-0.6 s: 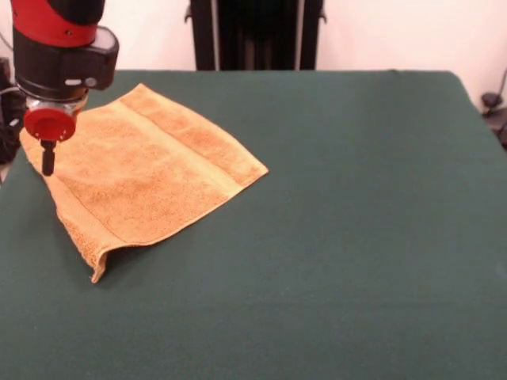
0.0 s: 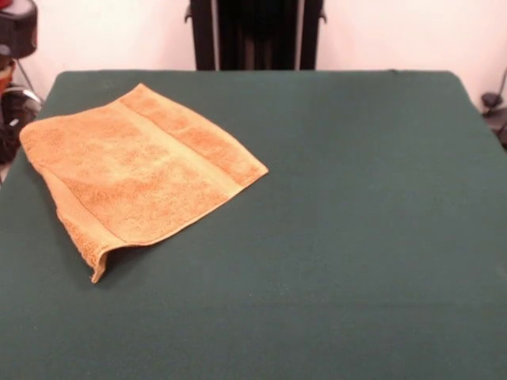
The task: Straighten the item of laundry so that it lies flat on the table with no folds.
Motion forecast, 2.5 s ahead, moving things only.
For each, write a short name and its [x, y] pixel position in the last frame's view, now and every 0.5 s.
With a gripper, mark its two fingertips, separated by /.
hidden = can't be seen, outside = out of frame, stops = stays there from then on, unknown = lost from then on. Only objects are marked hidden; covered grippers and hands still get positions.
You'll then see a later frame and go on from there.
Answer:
gripper: outside/[1, 138] [8, 146]/[17, 129] [63, 154]/[69, 136] [110, 156]/[115, 138] [171, 161]/[175, 142] [231, 165]/[231, 146]

